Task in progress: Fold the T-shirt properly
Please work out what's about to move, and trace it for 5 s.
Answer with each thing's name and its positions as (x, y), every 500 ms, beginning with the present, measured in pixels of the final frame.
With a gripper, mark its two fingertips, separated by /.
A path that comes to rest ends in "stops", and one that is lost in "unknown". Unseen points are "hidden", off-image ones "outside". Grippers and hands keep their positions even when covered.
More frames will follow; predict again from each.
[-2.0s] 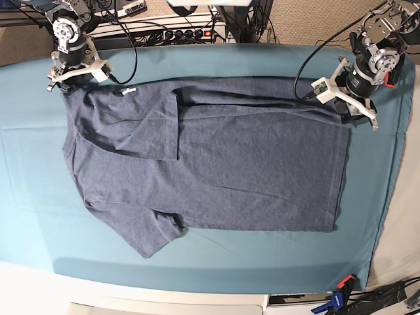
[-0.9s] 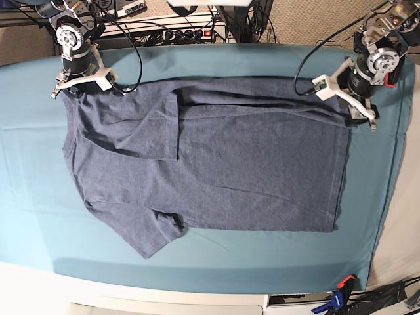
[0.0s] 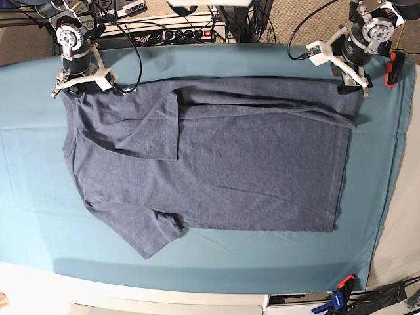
blue-grey T-shirt: (207, 157) (207, 157) (207, 157) (207, 157) (206, 157) (203, 139) (203, 135) stops
robot's left gripper: (341, 95)/(336, 77) (345, 95)/(339, 79) (345, 101)/(340, 87) (341, 95)/(340, 94) (346, 93)/(345, 92) (347, 75)/(347, 73) (348, 69)/(348, 68) (357, 75)/(354, 61) (343, 66)/(340, 50) (353, 155)/(344, 138) (364, 184)/(351, 171)
robot's right gripper: (74, 90)/(73, 91) (74, 90)/(73, 91) (74, 90)/(73, 91) (74, 90)/(73, 91) (65, 93)/(64, 94) (62, 64)/(61, 65) (60, 63)/(59, 64) (56, 55)/(49, 66) (61, 61)/(52, 71) (44, 150)/(26, 152) (49, 160)/(34, 160)

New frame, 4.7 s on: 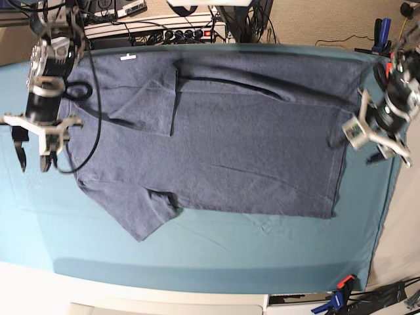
robot's left gripper: (369, 166)/(358, 150) (360, 197)/(346, 186) (358, 230)/(345, 231) (352, 214)/(340, 217) (344, 205)/(333, 209) (329, 208)/(318, 212) (322, 207)/(322, 208) (319, 206)/(318, 206) stops
robot's right gripper: (44, 162)/(26, 162) (61, 174)/(47, 173) (67, 205)/(54, 201) (106, 202)/(91, 204) (106, 202)/(92, 204) (106, 202)/(92, 205) (86, 205)/(72, 208) (92, 205)/(77, 201) (100, 196)/(86, 191) (109, 197)/(95, 192) (100, 191)/(99, 191)

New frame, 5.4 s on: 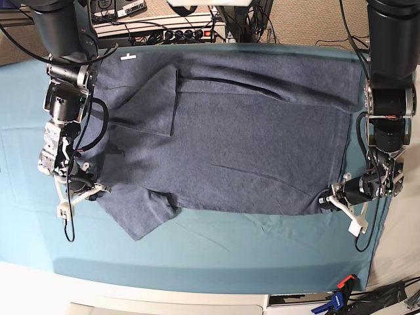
blue-grey T-shirt: (203, 135) (203, 135) (204, 135) (204, 134) (204, 123) (204, 118) (204, 112) (204, 108) (204, 105) stops
robot's left gripper: (322, 206)/(322, 206) (322, 206)/(322, 206) (323, 212)/(323, 212) (325, 210)/(325, 210) (340, 196)/(339, 196) (346, 177)/(346, 177) (348, 156)/(348, 156) (353, 151)/(352, 151) (355, 151)/(355, 151) (353, 139)/(352, 139) (356, 141)/(351, 142)
robot's right gripper: (99, 192)/(98, 192) (99, 192)/(98, 192) (99, 186)/(98, 186) (102, 180)/(101, 180) (89, 172)/(88, 172) (87, 158)/(86, 159) (91, 145)/(90, 145) (95, 127)/(94, 127) (86, 123)/(85, 123) (87, 118)/(86, 118) (92, 117)/(78, 121)

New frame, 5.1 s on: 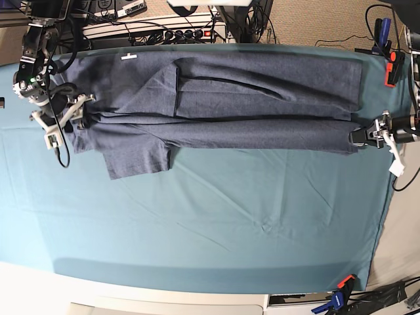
robot's left gripper: (358, 141)/(352, 142) (370, 144)/(364, 144) (369, 144)/(363, 145) (369, 145)/(363, 145) (369, 145)/(363, 145) (369, 145)/(363, 145) (369, 145)/(363, 145) (384, 164)/(378, 165) outside stops
robot's right gripper: (92, 120)/(77, 125) (88, 154)/(71, 156) (121, 170)/(103, 165) (127, 164)/(116, 162) (142, 151)/(141, 151) (132, 130)/(131, 130) (132, 93)/(132, 94) (133, 90)/(124, 95) (143, 115)/(134, 120) (102, 165)/(101, 165) (120, 140)/(120, 140)

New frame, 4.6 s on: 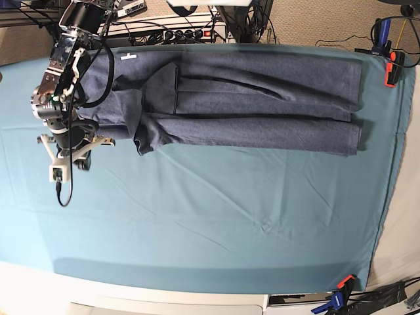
robot's left gripper: outside outside outside outside outside outside outside outside/(415, 166) (408, 162)/(403, 164) (385, 148)/(379, 147) (351, 129)/(345, 128)
robot's right gripper: (93, 161)/(93, 161) (129, 138)/(128, 138) (156, 119)/(155, 120) (166, 114)/(165, 114) (168, 117)/(168, 117) (182, 90)/(182, 90) (192, 102)/(191, 103) (75, 140)/(74, 140) (61, 136)/(61, 136) (85, 139)/(84, 140) (98, 139)/(98, 139)

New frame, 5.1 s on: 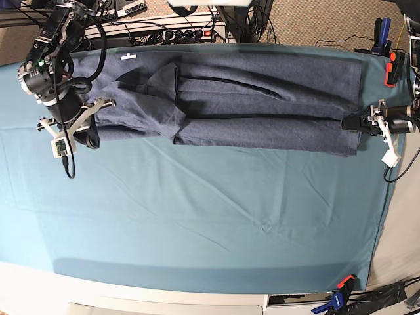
blue-grey T-shirt: (209, 100) (209, 100) (209, 100) (209, 100) (209, 100) (209, 100) (209, 100) (208, 99) (205, 99) (200, 99) (187, 99)
robot's left gripper: (351, 129)/(345, 128) (350, 123)/(344, 123) (344, 122)/(338, 122) (344, 120)/(338, 120) (344, 117)/(338, 117) (341, 117)/(336, 117) (338, 116)/(338, 116) (322, 108)/(321, 107) (309, 117)/(309, 117) (289, 126)/(289, 125) (257, 127)/(256, 125)
robot's right gripper: (100, 139)/(100, 139) (100, 139)/(100, 139) (100, 139)/(100, 139) (100, 139)/(100, 139) (102, 140)/(102, 140) (102, 140)/(102, 140) (102, 140)/(102, 140) (89, 138)/(88, 138) (80, 136)/(79, 136) (20, 115)/(20, 115) (14, 114)/(14, 114)

